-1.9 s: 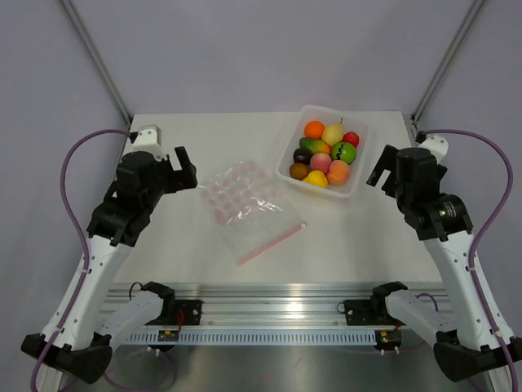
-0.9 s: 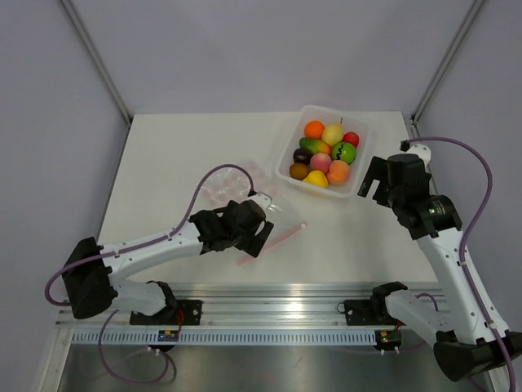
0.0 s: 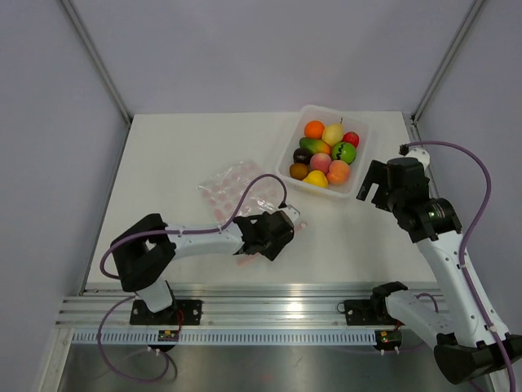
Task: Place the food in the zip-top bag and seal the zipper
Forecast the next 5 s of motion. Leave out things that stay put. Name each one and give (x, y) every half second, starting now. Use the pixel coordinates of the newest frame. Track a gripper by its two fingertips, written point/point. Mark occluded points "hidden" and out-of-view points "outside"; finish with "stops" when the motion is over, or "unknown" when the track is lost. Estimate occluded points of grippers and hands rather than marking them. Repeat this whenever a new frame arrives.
clear zip-top bag with pink dots: (251, 212) (251, 212) (250, 210) (244, 203) (242, 205) (243, 207) (243, 207) (243, 206) (243, 193) (230, 187) (245, 177)
robot's left gripper: (260, 238)/(273, 249) (263, 237)/(275, 246) (265, 237)/(272, 243) (264, 223)/(264, 223) (261, 210)/(261, 210) (267, 205)/(267, 205) (267, 205)/(267, 205) (266, 204)/(266, 204) (251, 191)/(252, 191) (230, 172)/(230, 172) (230, 171)/(230, 171)
robot's right gripper: (363, 189)/(394, 199) (361, 193)/(391, 203) (357, 193)/(387, 202) (356, 193)/(385, 203) (316, 194)/(340, 200) (275, 206)/(300, 209) (268, 197)/(292, 201) (271, 199)/(292, 202) (279, 194)/(279, 194) (260, 169)/(261, 169) (284, 156)/(306, 157)

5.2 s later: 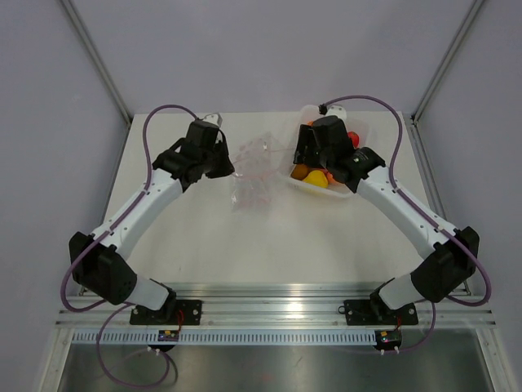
clear zip-top bag with pink dots: (255, 171) (239, 178) (218, 183) (217, 183) (217, 185) (217, 185) (221, 186) (237, 184) (249, 182) stops
bright yellow pear: (316, 180) (316, 180) (316, 180) (316, 180) (317, 178) (319, 175) (320, 171) (323, 167) (325, 167) (313, 167) (299, 168)
robot's left gripper: (232, 169)/(232, 169) (238, 171)/(238, 171) (234, 174)/(235, 174) (234, 173)/(234, 173) (233, 176)/(233, 176) (233, 176)/(233, 176) (240, 176)/(240, 176) (258, 174)/(258, 174) (274, 172)/(274, 172) stops
robot's right gripper: (296, 154)/(318, 156) (279, 170)/(300, 169) (313, 151)/(338, 154) (306, 171)/(331, 174) (308, 175)/(324, 177) (314, 171)/(327, 173) (318, 160)/(332, 163) (322, 155)/(336, 158) (323, 156)/(337, 159) (297, 152)/(312, 153) (294, 157)/(308, 158)

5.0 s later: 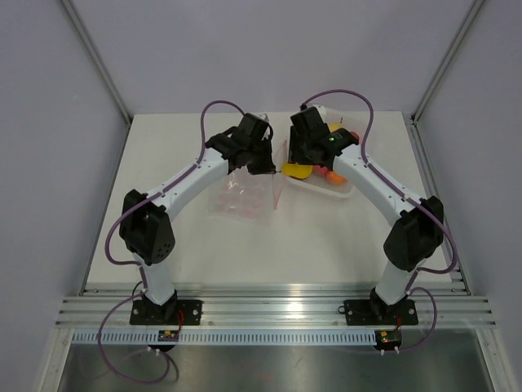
clear zip-top bag with pink dots: (248, 185) (247, 192) (245, 203) (242, 205) (239, 196) (241, 191) (242, 197) (245, 214) (246, 214) (244, 197) (254, 191)
bright yellow pear: (298, 168) (294, 171) (287, 172) (281, 179) (279, 189) (282, 185) (282, 177) (276, 175) (293, 175) (320, 159) (325, 167)
robot's right gripper: (293, 158)/(308, 159) (287, 161)/(302, 160) (281, 161)/(296, 162) (274, 166)/(287, 169) (276, 183)/(290, 185) (282, 177)/(295, 180) (279, 161)/(292, 167) (271, 165)/(282, 172) (300, 165)/(311, 173) (321, 149)/(333, 157) (329, 153)/(342, 159)

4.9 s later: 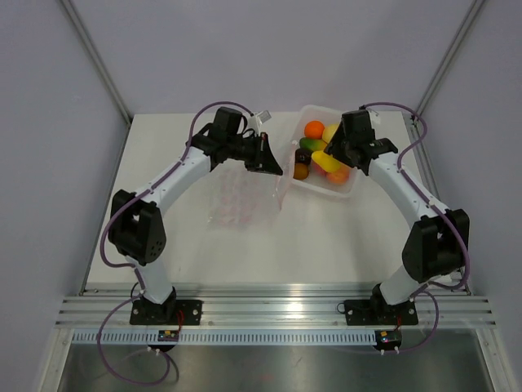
clear zip-top bag with pink dots: (252, 191) (257, 191) (257, 191) (259, 178) (264, 132) (255, 155) (250, 163) (250, 167) (248, 170) stops
bright yellow pear: (328, 161) (317, 180) (312, 179) stops
robot's left gripper: (282, 172)/(282, 172) (284, 170)/(284, 170) (283, 169)/(283, 169) (279, 168)/(279, 168) (243, 90)/(243, 90) (232, 166)/(232, 166) (233, 156)/(233, 156) (245, 161)/(245, 161) (254, 161)/(254, 161) stops
robot's right gripper: (328, 150)/(340, 157) (325, 153)/(346, 161) (292, 168)/(308, 173) (287, 180)/(287, 180) (289, 98)/(289, 98) (279, 161)/(279, 161) (276, 160)/(278, 160) (273, 162)/(287, 165) (296, 148)/(315, 152) (321, 152)/(339, 156) (325, 146)/(343, 149)

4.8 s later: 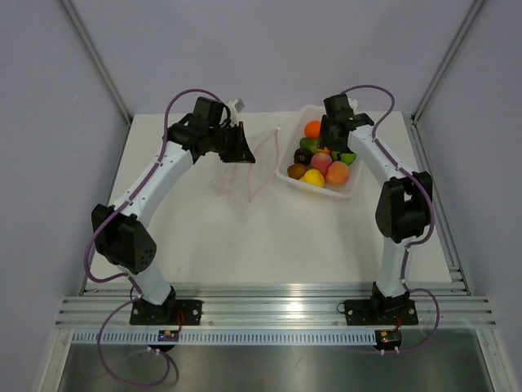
pink peach: (321, 163) (320, 163) (318, 164) (307, 160) (291, 153) (276, 154) (267, 163) (239, 180) (231, 173) stops
robot's right gripper: (325, 148)/(343, 151) (315, 155)/(333, 157) (313, 160)/(328, 161) (317, 145)/(332, 147) (300, 139)/(316, 141) (268, 149)/(283, 150) (263, 156)/(278, 157) (260, 156)/(281, 159) (293, 140)/(315, 145) (318, 162)/(344, 165) (323, 165)/(347, 167)

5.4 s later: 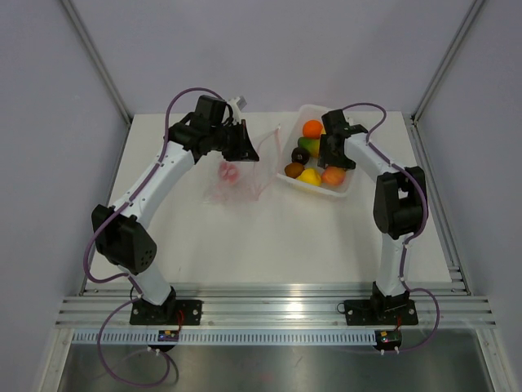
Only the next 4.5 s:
orange peach: (334, 175) (337, 166) (311, 156) (285, 152) (253, 173) (234, 183) (229, 182) stops
robot's right gripper: (326, 168)/(345, 169) (331, 157)/(349, 159) (321, 132)/(341, 135) (278, 146)/(298, 146) (262, 150)/(286, 149) (297, 137)/(322, 140) (304, 147)/(327, 152) (291, 146)/(314, 151) (293, 154)/(308, 157) (305, 156)/(317, 159)

